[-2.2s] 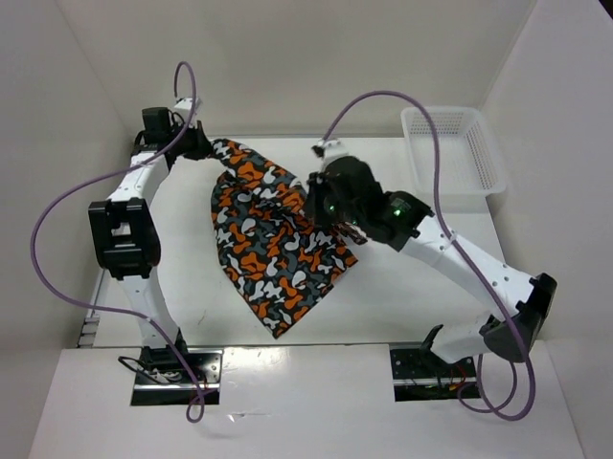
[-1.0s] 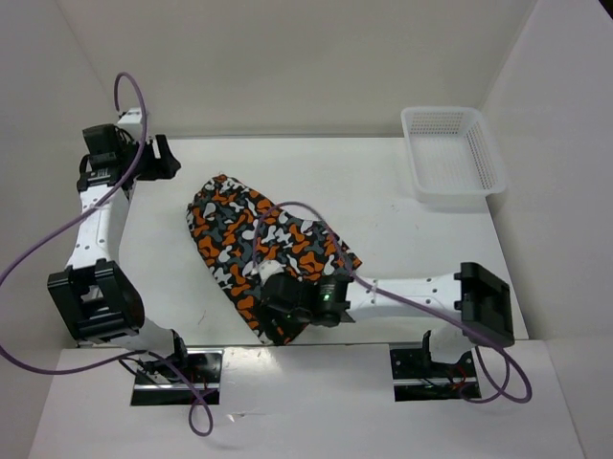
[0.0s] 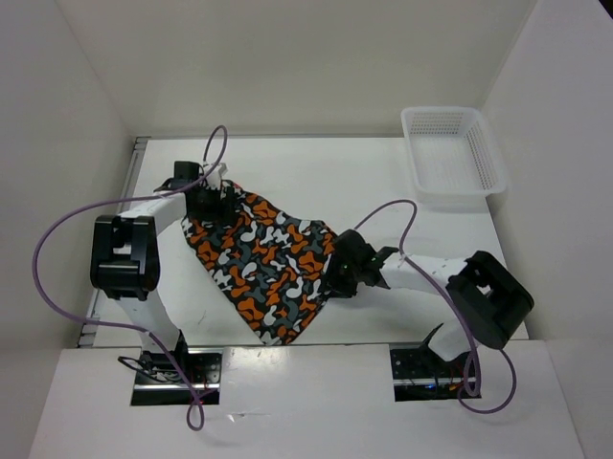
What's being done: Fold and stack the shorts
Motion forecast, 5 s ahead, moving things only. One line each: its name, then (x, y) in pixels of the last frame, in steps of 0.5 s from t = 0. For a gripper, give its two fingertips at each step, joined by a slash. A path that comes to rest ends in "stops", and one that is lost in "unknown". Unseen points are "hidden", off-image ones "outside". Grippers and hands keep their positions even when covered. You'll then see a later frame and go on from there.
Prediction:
orange camouflage shorts: (264, 260) (269, 244) (271, 240) (275, 240) (274, 242) (279, 240) (282, 239) (282, 239) (281, 240) (273, 236) (273, 236)
robot's left gripper: (215, 218)/(236, 221) (194, 227)/(220, 229) (166, 216)/(195, 214) (190, 212)/(198, 211) (192, 211)/(192, 211) (190, 218)/(192, 218) (187, 195)/(189, 195) (176, 250)/(202, 245) (196, 242)/(197, 242) (185, 227)/(210, 228) (166, 227)/(193, 226)
robot's right gripper: (319, 290)/(328, 294) (333, 215)/(351, 227) (346, 238)/(368, 252) (339, 260)/(355, 271) (342, 263)/(342, 263) (345, 250)/(345, 250) (345, 245)/(363, 255) (349, 222)/(370, 233) (347, 223)/(368, 234) (299, 223)/(325, 228) (291, 234)/(317, 237)

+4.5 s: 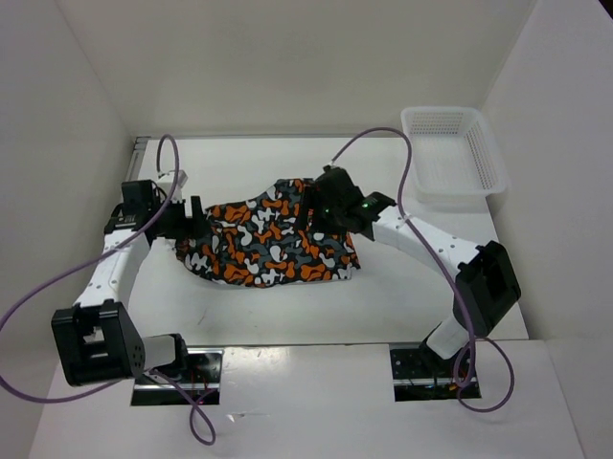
orange camouflage shorts: (273, 236) (273, 236) (273, 236) (272, 236) (254, 233) (253, 227) (256, 220) (254, 214) (256, 216) (263, 233) (279, 240)
robot's left gripper: (185, 228)/(210, 229) (166, 228)/(193, 227) (163, 245)/(192, 242) (183, 255)/(200, 251) (175, 240)/(176, 240) (180, 217)/(181, 217) (184, 203)/(186, 203) (189, 189)/(191, 189) (187, 182)/(189, 182) (202, 192)/(204, 192) (249, 207)/(251, 208)
robot's right gripper: (296, 225)/(322, 229) (291, 234)/(317, 237) (293, 239)/(319, 243) (294, 240)/(319, 244) (295, 242)/(321, 246) (327, 227)/(348, 234) (327, 225)/(331, 226) (305, 217)/(318, 221) (312, 232)/(312, 232) (317, 246)/(317, 246) (320, 247)/(320, 247)

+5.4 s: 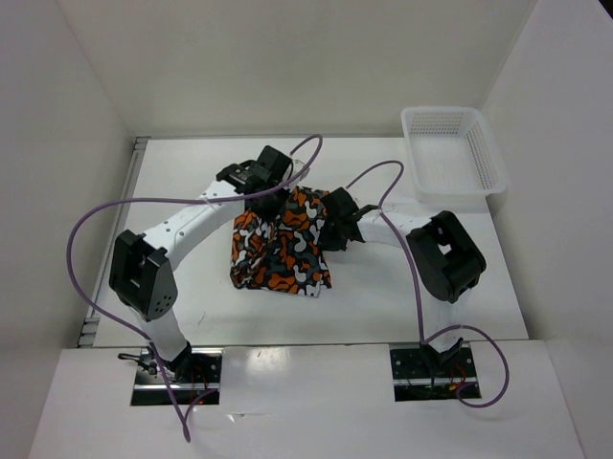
orange camouflage shorts: (282, 244) (283, 245) (283, 245) (284, 245) (284, 245) (284, 245) (285, 245) (292, 244) stops
robot's left gripper: (271, 216)/(272, 217) (261, 214)/(278, 226) (279, 209)/(300, 224) (293, 225)/(312, 241) (292, 236)/(304, 247) (282, 230)/(300, 244) (296, 242)/(296, 242) (308, 229)/(308, 229) (323, 248)/(325, 251) (312, 216)/(324, 231) (278, 234)/(280, 236)
robot's right gripper: (320, 247)/(320, 247) (309, 232)/(336, 243) (347, 226)/(373, 242) (351, 230)/(377, 246) (351, 231)/(377, 246) (350, 232)/(375, 247) (350, 234)/(376, 249) (350, 235)/(376, 250) (349, 236)/(375, 251) (357, 243)/(362, 246) (328, 248)/(328, 248)

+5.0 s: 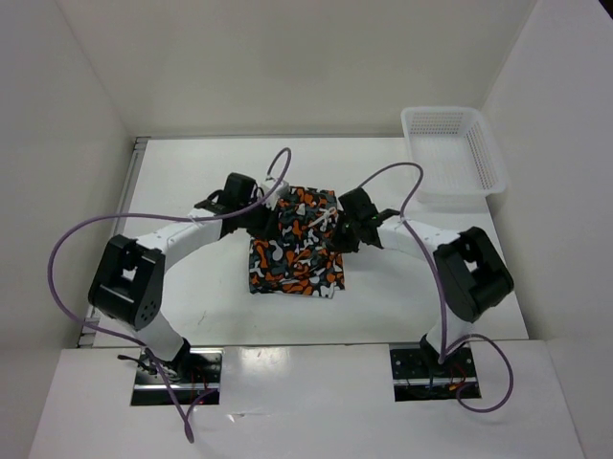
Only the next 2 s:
robot's left gripper: (278, 234)/(280, 236) (274, 235)/(277, 236) (273, 222)/(276, 223) (255, 173)/(278, 185) (203, 204)/(229, 213)
robot's right gripper: (328, 248)/(328, 248) (335, 236)/(335, 236) (328, 222)/(328, 222) (326, 163)/(353, 176) (396, 212)/(424, 231)

